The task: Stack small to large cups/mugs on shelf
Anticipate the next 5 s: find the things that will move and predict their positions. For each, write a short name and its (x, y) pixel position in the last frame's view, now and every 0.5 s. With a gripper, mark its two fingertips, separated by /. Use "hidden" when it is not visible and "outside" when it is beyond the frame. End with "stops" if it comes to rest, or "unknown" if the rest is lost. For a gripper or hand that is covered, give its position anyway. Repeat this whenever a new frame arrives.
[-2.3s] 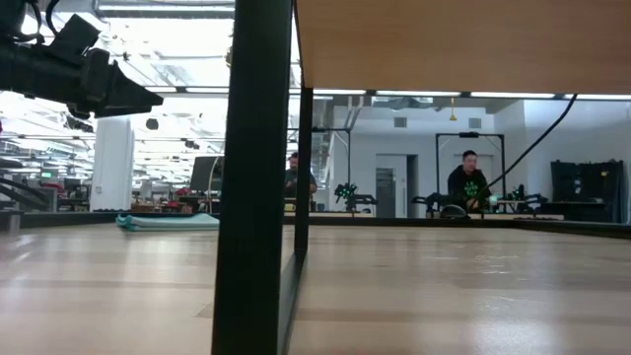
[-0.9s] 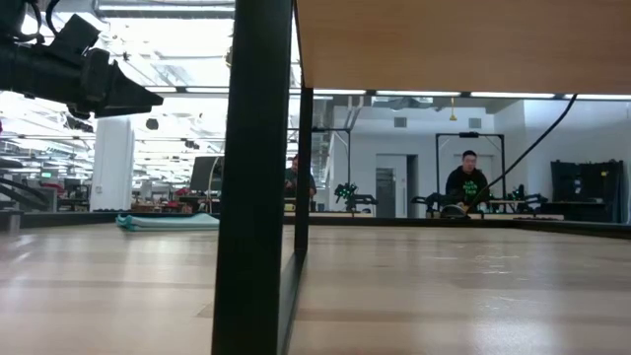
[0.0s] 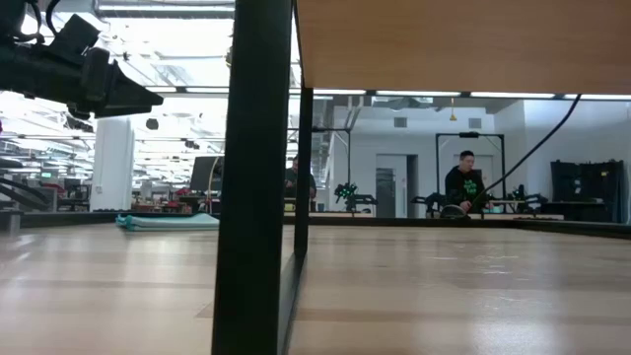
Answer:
robot's left gripper: (150, 109)/(160, 103) (150, 110)/(160, 102) (150, 109)/(160, 102) (151, 101)/(162, 86) (149, 98)/(163, 84) (145, 95)/(162, 83) (142, 97)/(161, 86) (147, 96)/(164, 87) (147, 97)/(164, 90) (154, 100)/(169, 92) (150, 111)/(167, 105)
robot's right gripper: outside outside outside outside outside/(513, 3) (504, 16)/(499, 30) (520, 34)/(526, 42) (495, 67)/(505, 74) (458, 95)/(471, 101) (420, 86)/(430, 90) (429, 94)/(437, 99)

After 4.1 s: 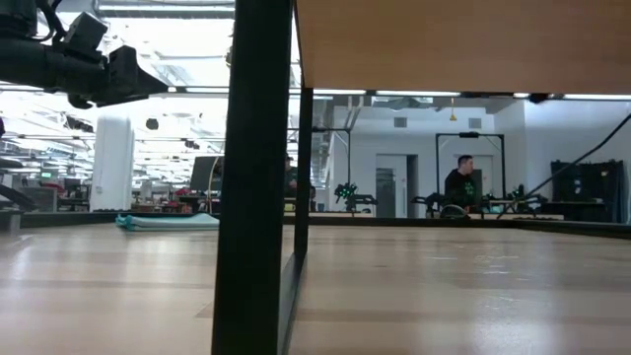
robot's left gripper: (148, 96)/(165, 90) (153, 105)/(168, 97) (150, 112)/(167, 105) (148, 113)/(165, 107) (144, 114)/(163, 108) (144, 124)/(162, 120) (144, 135)/(162, 133) (143, 135)/(162, 134) (140, 126)/(160, 124) (132, 122)/(153, 122) (131, 123)/(152, 125)
robot's right gripper: (442, 96)/(454, 101) (417, 90)/(425, 94) (434, 95)/(441, 100) (455, 94)/(463, 99) (477, 86)/(486, 91) (482, 100)/(490, 106) (481, 106)/(490, 111) (481, 120)/(489, 124) (483, 135)/(491, 138) stops

